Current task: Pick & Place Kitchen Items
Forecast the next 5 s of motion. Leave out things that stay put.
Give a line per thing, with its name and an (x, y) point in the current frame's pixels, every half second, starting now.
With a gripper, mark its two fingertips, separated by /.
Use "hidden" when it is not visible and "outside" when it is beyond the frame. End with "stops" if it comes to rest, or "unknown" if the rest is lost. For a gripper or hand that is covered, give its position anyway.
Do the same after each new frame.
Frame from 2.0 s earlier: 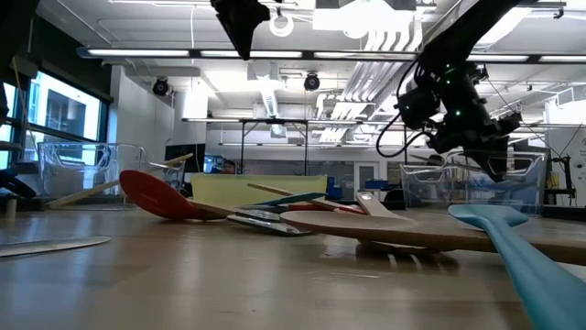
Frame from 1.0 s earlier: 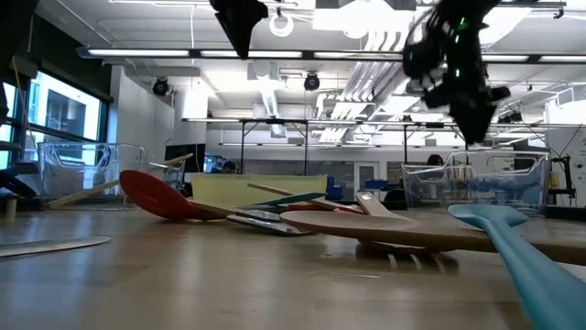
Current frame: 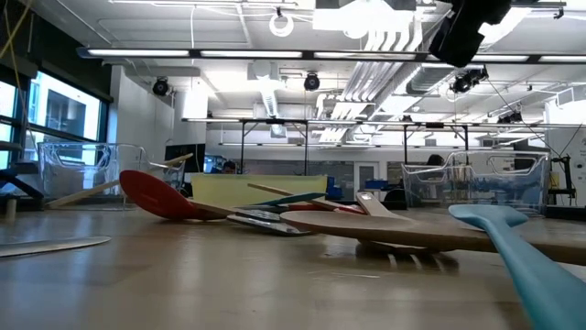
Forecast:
metal spatula with wooden handle: (236, 214) (236, 214) (236, 214) (236, 214) (236, 214) (236, 214) (236, 214) (236, 213) (234, 212) (231, 207) (226, 199)
robot's left gripper: outside (239, 39)/(232, 35) (237, 123)/(223, 120) (234, 176)/(219, 174) (241, 184)/(226, 183) (237, 205)/(223, 205) (235, 220)/(220, 220) (231, 230)/(220, 231) (226, 231)/(218, 232) (224, 224)/(216, 225) (220, 208)/(212, 208)
robot's right gripper: (451, 36)/(442, 51) (464, 5)/(446, 27) outside outside outside outside outside outside outside outside outside

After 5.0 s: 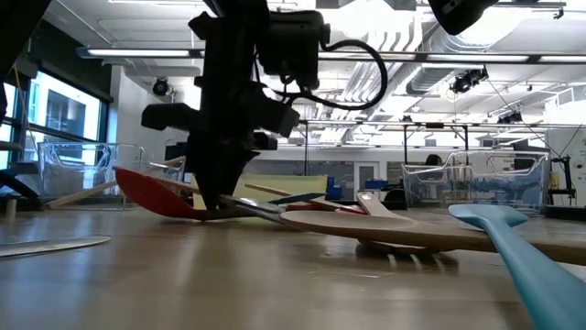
metal spatula with wooden handle: (226, 199) (221, 148) (231, 111) (239, 90) (239, 76) (242, 70) (251, 76) (261, 81) (272, 89) (283, 93) (284, 110)
robot's left gripper: (220, 208)/(212, 208) (222, 161)/(214, 160) (237, 122)/(230, 121) (241, 104)/(235, 104) (242, 82)/(235, 82) (247, 80)/(242, 80) (262, 75)/(259, 75) (267, 90)/(265, 90) (286, 95)/(285, 95) (302, 92)/(301, 91) (299, 124)/(299, 123)
robot's right gripper: outside outside outside outside outside outside/(437, 1) (455, 5)/(432, 23) (457, 8)/(434, 26) (459, 13)/(437, 30) (460, 13)/(438, 32) (482, 0)/(454, 21)

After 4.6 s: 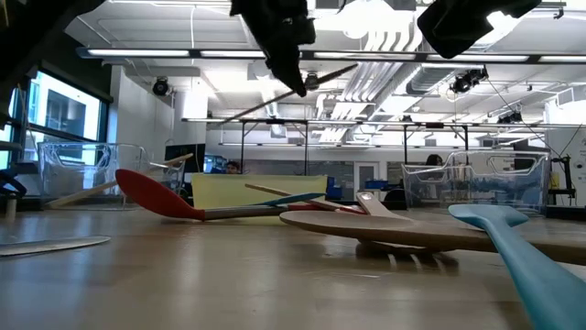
metal spatula with wooden handle: (286, 94) (284, 114) (283, 134) (280, 149) (277, 159) (271, 165) (267, 170) hidden hidden hidden hidden
yellow plastic bin: (259, 198) (259, 198) (259, 198) (259, 198) (259, 198) (253, 198) (248, 198) (244, 198) stops
robot's left gripper: (304, 96)/(304, 95) (297, 130)/(298, 129) (298, 138)/(299, 137) (297, 149)/(298, 148) (288, 160)/(289, 159) (279, 170)/(281, 169) (276, 171)/(278, 171) (275, 186)/(276, 185) (274, 190)/(276, 189) (272, 190)/(277, 189) (262, 191)/(269, 191)
robot's right gripper: (461, 13)/(439, 31) (481, 3)/(454, 24) (488, 32)/(460, 50) (496, 32)/(466, 50) (495, 32)/(466, 51) (489, 34)/(461, 52) (488, 31)/(460, 49) (488, 30)/(460, 48) (486, 31)/(458, 49) (487, 37)/(459, 55) (489, 36)/(461, 54)

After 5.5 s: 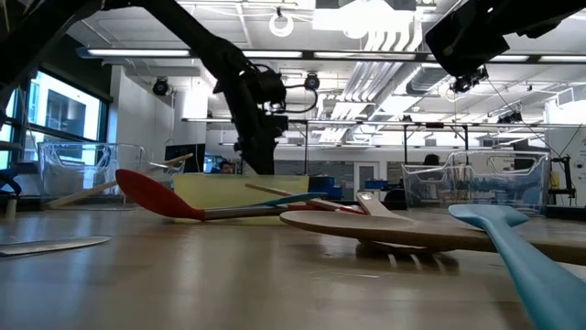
robot's left gripper: (266, 177)/(273, 177) (257, 162)/(264, 158) (237, 157)/(240, 146) (167, 138)/(163, 117) (129, 129)/(112, 105) (48, 107)/(17, 69) (241, 52)/outside (334, 75)/outside (356, 17)/outside outside outside
robot's right gripper: (484, 31)/(456, 49) (486, 30)/(458, 49) (486, 30)/(458, 49) (486, 30)/(459, 49) outside/(433, 16) outside/(400, 7) outside outside outside outside outside/(581, 8)

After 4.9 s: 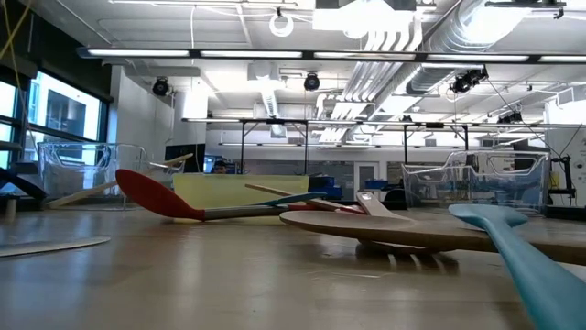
robot's right gripper: outside outside/(519, 31) outside/(514, 116) (552, 194)/(475, 179) outside outside outside outside/(507, 16) outside/(487, 157) (553, 209)/(463, 207) (561, 223)/(469, 219)

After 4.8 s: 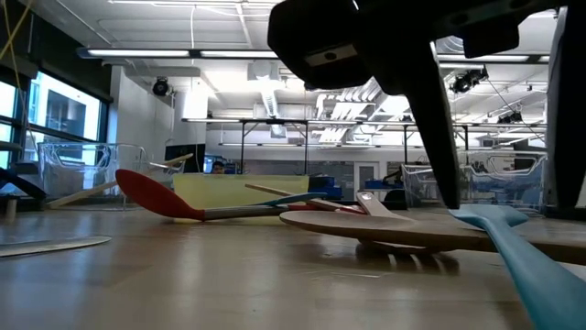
teal silicone spatula: (522, 257) (517, 259) (512, 260) (521, 256) (540, 248) (559, 240) (569, 82) hidden hidden hidden hidden
robot's right gripper: (547, 207)/(456, 204) (563, 290)/(479, 276) (527, 298)/(498, 293) (529, 302)/(515, 299) (546, 304)/(532, 301) (559, 252)/(546, 250) outside outside outside outside outside

